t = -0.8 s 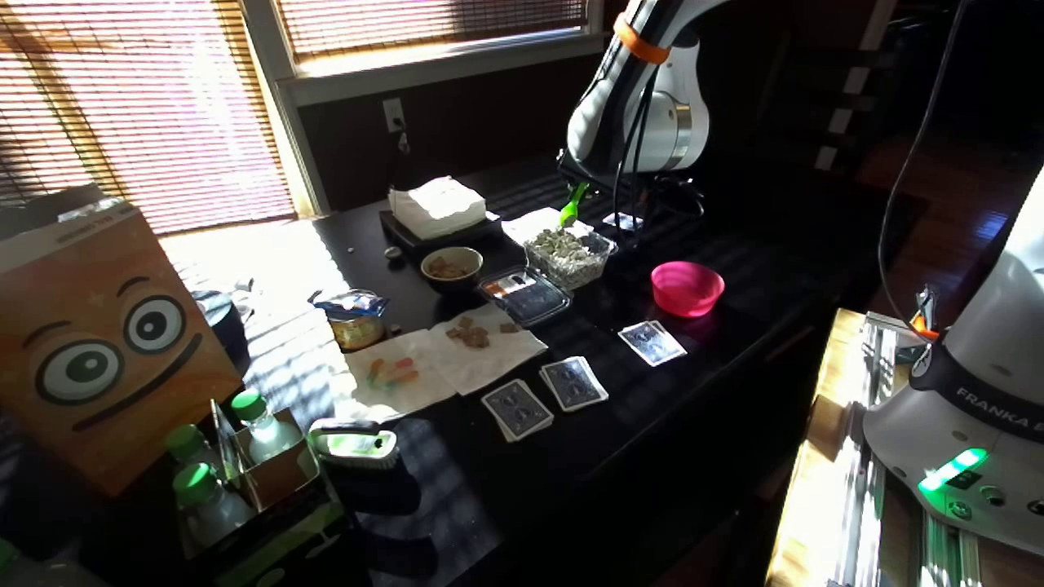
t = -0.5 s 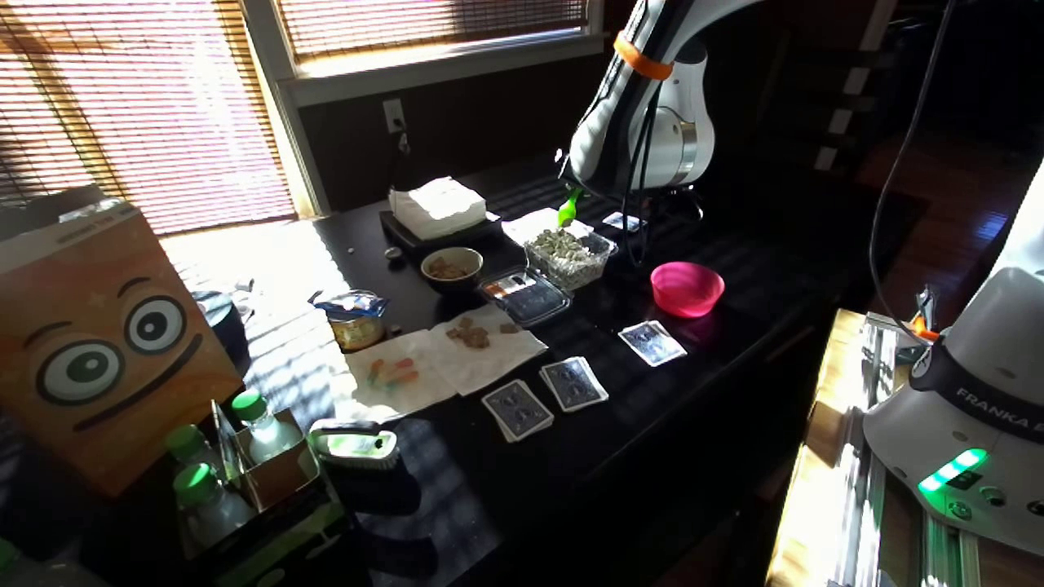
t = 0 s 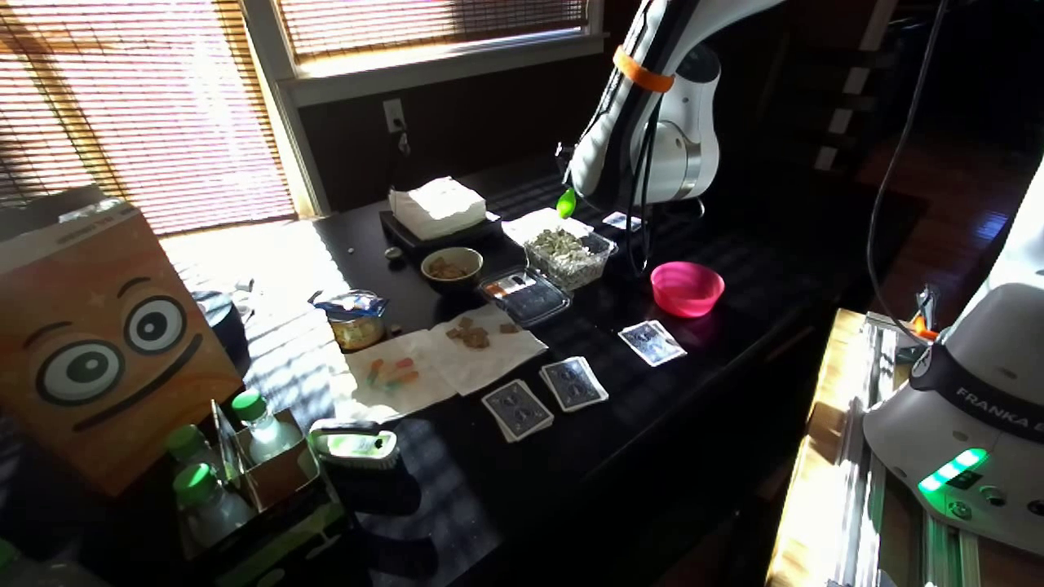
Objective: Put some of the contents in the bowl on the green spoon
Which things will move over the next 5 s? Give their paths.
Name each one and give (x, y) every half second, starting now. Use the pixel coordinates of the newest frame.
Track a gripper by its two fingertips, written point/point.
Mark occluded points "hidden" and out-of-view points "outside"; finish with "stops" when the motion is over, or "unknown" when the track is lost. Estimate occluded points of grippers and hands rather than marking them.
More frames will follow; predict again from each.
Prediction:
green plastic spoon: (571, 192) (569, 186) (572, 189) (579, 204) (590, 226) (596, 246) (584, 265) (585, 293) (584, 309) stops
gripper: (574, 185)/(567, 182) (572, 175)/(565, 172) (573, 172)/(566, 170) (578, 188)/(571, 185) (596, 223)/(588, 221) (599, 246)/(590, 244) (589, 269)/(581, 265) (592, 297)/(584, 294) (588, 312)/(581, 309) (593, 317)/(575, 309) (607, 297)/(562, 283)

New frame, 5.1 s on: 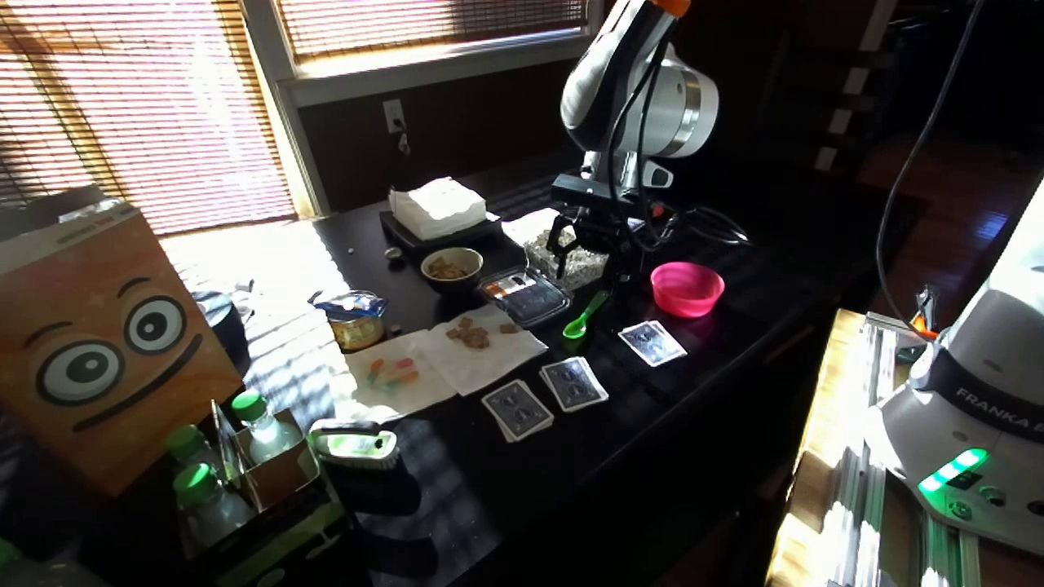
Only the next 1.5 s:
gripper: (612, 291)/(562, 277) (619, 241)/(564, 236) (643, 217)/(590, 224) (641, 212)/(589, 220)

